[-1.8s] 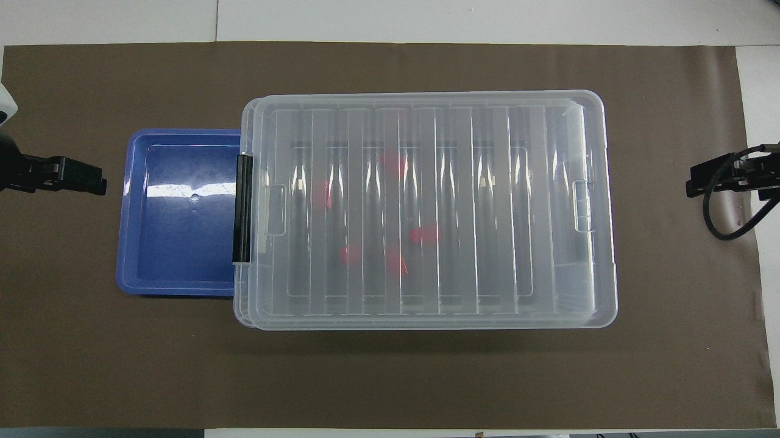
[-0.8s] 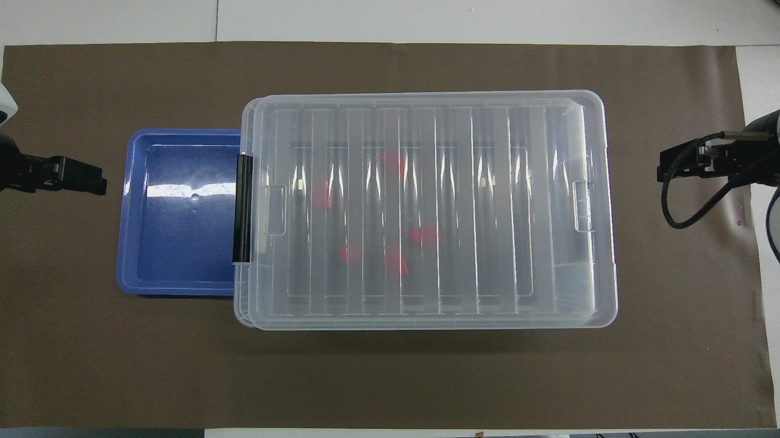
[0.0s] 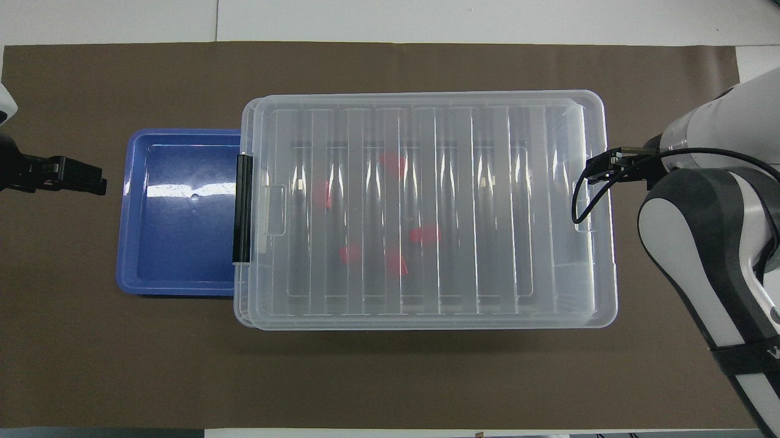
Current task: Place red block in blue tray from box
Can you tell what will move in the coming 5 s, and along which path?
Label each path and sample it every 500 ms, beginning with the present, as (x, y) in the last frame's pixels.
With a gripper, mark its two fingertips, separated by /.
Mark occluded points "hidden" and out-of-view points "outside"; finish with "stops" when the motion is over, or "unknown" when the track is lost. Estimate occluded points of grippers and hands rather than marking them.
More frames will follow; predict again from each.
clear plastic box lid: (430, 209) (430, 209) (437, 209) (458, 211) (489, 211) (517, 212) (535, 212) (544, 212) stops
robot's left gripper: (96, 185)/(31, 183) (96, 185)/(31, 183) (96, 185)/(31, 183) (96, 185)/(31, 184) (96, 185)/(31, 184) (96, 185)/(31, 184) (96, 187)/(31, 185) (144, 185)/(79, 180) (260, 190)/(199, 188) (317, 178)/(267, 177) (329, 179)/(286, 179)
robot's right gripper: (648, 182)/(595, 176) (639, 189)/(588, 184) (654, 190)/(603, 186) (675, 188)/(624, 188) (707, 189)/(657, 191) (732, 189)/(682, 195) (751, 192)/(702, 199) (759, 193)/(709, 201) (772, 183)/(720, 192) (778, 181)/(716, 187) (774, 197)/(708, 199)

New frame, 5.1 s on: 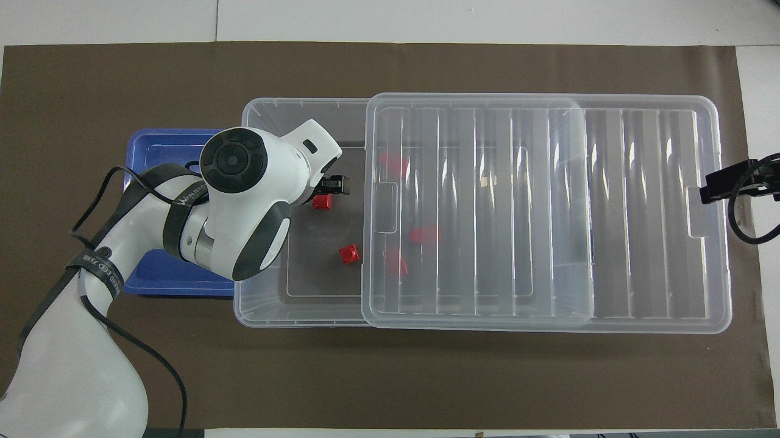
red block: (322, 195) hidden hidden hidden (246, 172) (203, 172) (183, 176) (185, 183) (186, 189) stops
robot's left gripper: (334, 183)/(291, 182) (343, 201)/(305, 199) (331, 196)/(316, 197) (316, 193)/(299, 194) (284, 193)/(265, 194) (203, 182)/(184, 183) (188, 192)/(171, 193) (190, 192)/(174, 192) (199, 189)/(167, 190) (172, 167)/(122, 168) (127, 159)/(65, 160)
robot's right gripper: (772, 192)/(707, 195) (766, 188)/(701, 191) (767, 188)/(702, 191) (768, 189)/(703, 191) (768, 188)/(703, 191) (769, 189)/(704, 191) (769, 189)/(704, 191) (772, 189)/(707, 191) (772, 189)/(707, 191) outside/(743, 187) outside

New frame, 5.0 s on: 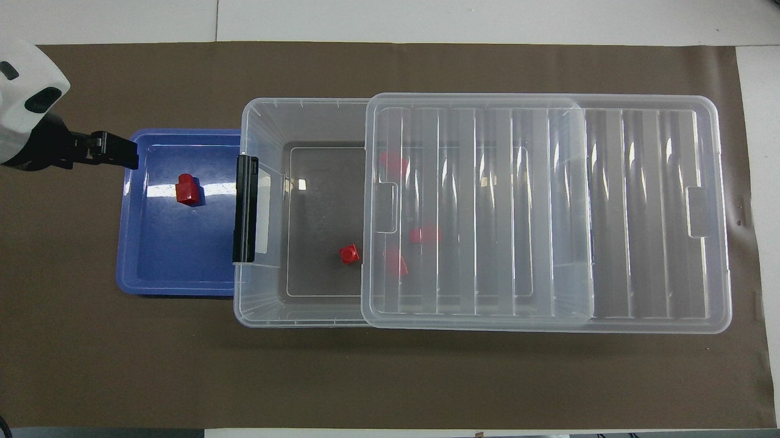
clear plastic box lid: (544, 212) (544, 212) (544, 212) (543, 212) (529, 212) (502, 210) (470, 209) (449, 209) (435, 209) (429, 209) (426, 210)
robot's left gripper: (129, 159)/(68, 160) (98, 163)/(33, 163) (95, 180)/(30, 180) (91, 186)/(27, 186) stops
robot's right gripper: outside (762, 207)/(762, 207) (739, 205)/(738, 205) (722, 203)/(721, 203) (703, 200)/(702, 200) (677, 197)/(676, 197) (646, 195)/(646, 195) (622, 196)/(622, 196) (613, 196)/(612, 196) (609, 197)/(608, 197) (606, 198)/(606, 198)

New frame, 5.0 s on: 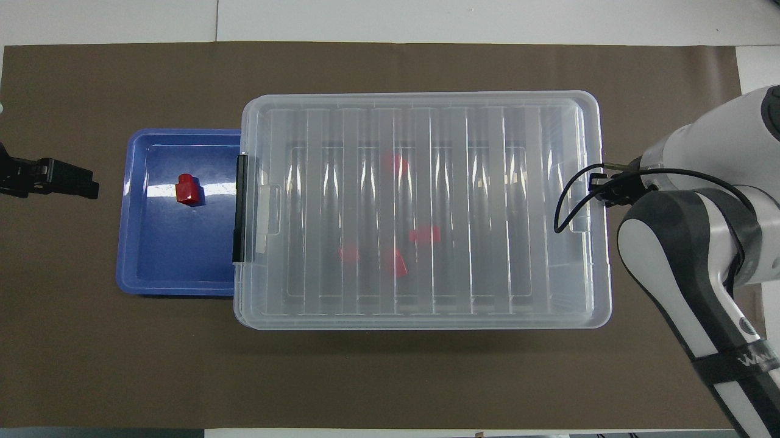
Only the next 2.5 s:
robot's right gripper: (607, 199)/(606, 199) (675, 194)/(674, 194) (719, 211)/(676, 205) (751, 203)/(686, 196) (769, 195)/(703, 191) (767, 194)/(701, 190)

